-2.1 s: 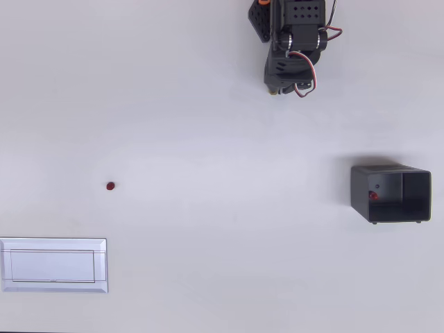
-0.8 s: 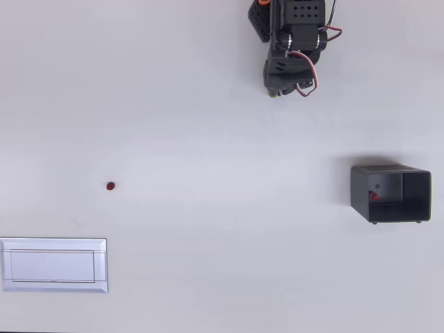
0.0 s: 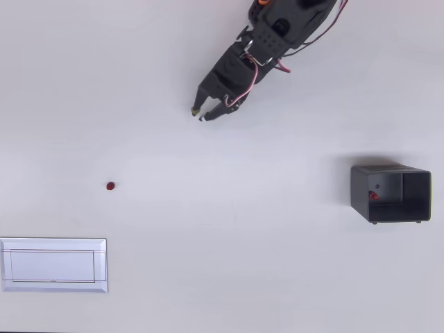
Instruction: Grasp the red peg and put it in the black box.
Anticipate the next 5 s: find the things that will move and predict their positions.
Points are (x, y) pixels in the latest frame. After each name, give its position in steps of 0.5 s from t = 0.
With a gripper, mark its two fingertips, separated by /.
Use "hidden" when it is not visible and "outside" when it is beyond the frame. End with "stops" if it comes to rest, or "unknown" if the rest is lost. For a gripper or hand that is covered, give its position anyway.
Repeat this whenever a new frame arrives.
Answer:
black robot gripper: (194, 114)/(201, 119) (175, 130)/(182, 136) (153, 139)/(167, 155) (141, 150)/(155, 166) (129, 160)/(143, 176) (118, 169)/(132, 185) (110, 176)/(124, 192) (106, 180)/(120, 196) (106, 181)/(117, 195) (106, 182)/(114, 193) (105, 182)/(112, 191)

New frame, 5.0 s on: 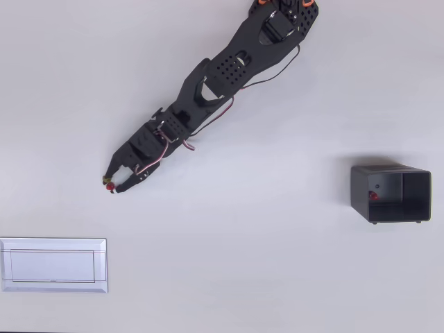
red peg: (110, 186) (110, 186) (121, 183) (178, 190) (278, 212) (352, 204) (396, 201) (397, 203) (385, 197) stops
black robot gripper: (105, 182)/(112, 191) (105, 182)/(111, 191) (117, 180)/(123, 189) (172, 188)/(182, 194) (271, 211)/(284, 214) (343, 205)/(359, 202) (387, 204)/(403, 197) (400, 209)/(419, 199) (399, 208)/(426, 192) (378, 199)/(400, 187) (333, 167)/(343, 164)

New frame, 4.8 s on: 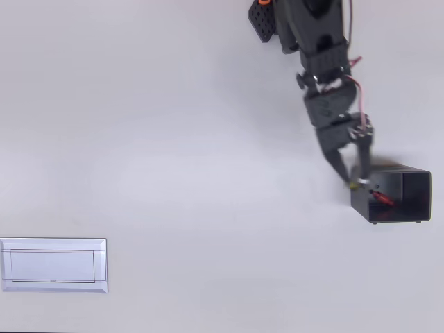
black robot gripper: (354, 187)/(365, 183) (302, 138)/(311, 136) (278, 104)/(285, 103) (275, 94)/(281, 93) stops

